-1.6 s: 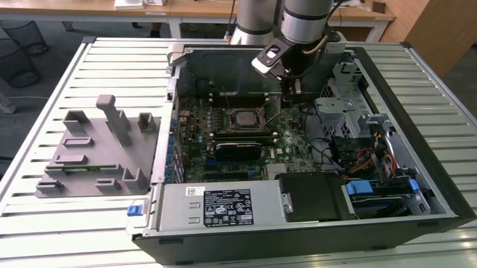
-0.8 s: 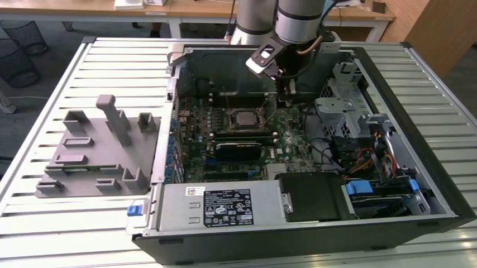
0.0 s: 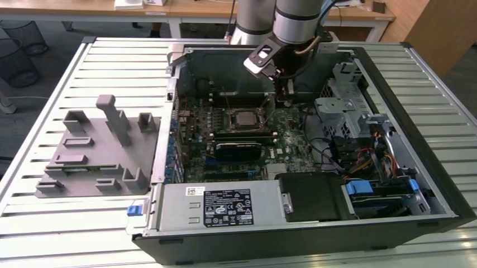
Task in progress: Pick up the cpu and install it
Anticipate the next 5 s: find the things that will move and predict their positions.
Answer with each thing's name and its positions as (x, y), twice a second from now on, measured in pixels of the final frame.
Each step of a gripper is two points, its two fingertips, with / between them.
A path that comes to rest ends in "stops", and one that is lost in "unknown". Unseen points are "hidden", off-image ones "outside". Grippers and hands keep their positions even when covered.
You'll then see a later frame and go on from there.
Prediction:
metal CPU socket retention bracket: (265, 111) (264, 111) (264, 110) (263, 110) (263, 110) (262, 110) (261, 109) (260, 109) (257, 110) (251, 113) (245, 117)
gripper: (277, 110)/(277, 110) (277, 111)/(277, 110) (276, 111)/(276, 110) (275, 111)/(275, 111) (273, 111)/(273, 111) (272, 111)/(271, 111) (270, 111)/(270, 111) (269, 111)/(269, 111) (267, 111)/(267, 111) (265, 111)/(265, 111) (262, 112)/(262, 111)

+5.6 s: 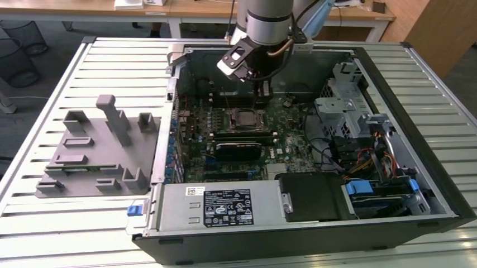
gripper: (258, 112)/(258, 112) (256, 112)/(256, 112) (251, 114)/(251, 114) (246, 116)/(246, 116) (241, 117)/(241, 117) (238, 118)/(238, 118) (238, 119)/(238, 119) stops

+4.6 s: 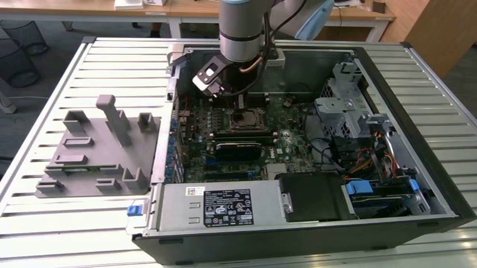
gripper: (237, 122)/(237, 122) (238, 122)/(238, 122) (239, 122)/(239, 122) (239, 121)/(239, 121) (239, 120)/(239, 120) (243, 120)/(243, 120) (246, 120)/(246, 120) (247, 120)/(247, 120) (247, 119)/(247, 119) (248, 117)/(248, 117) (248, 115)/(248, 114)

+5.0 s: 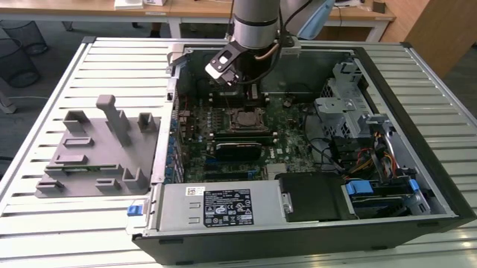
gripper: (248, 115)/(248, 114) (248, 112)/(248, 112) (249, 109)/(249, 109) (249, 105)/(249, 105) stops

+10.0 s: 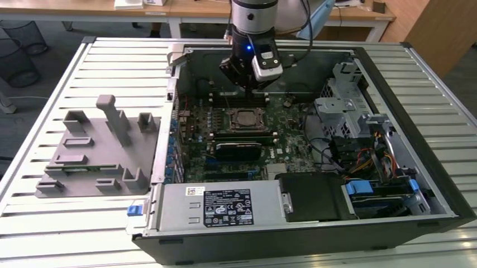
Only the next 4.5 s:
gripper: (248, 103)/(248, 103) (246, 103)/(246, 103) (246, 103)/(246, 103) (246, 104)/(245, 104) (239, 104)/(239, 104) (231, 104)/(231, 104) (227, 104)/(226, 104) (222, 104)/(222, 104) stops

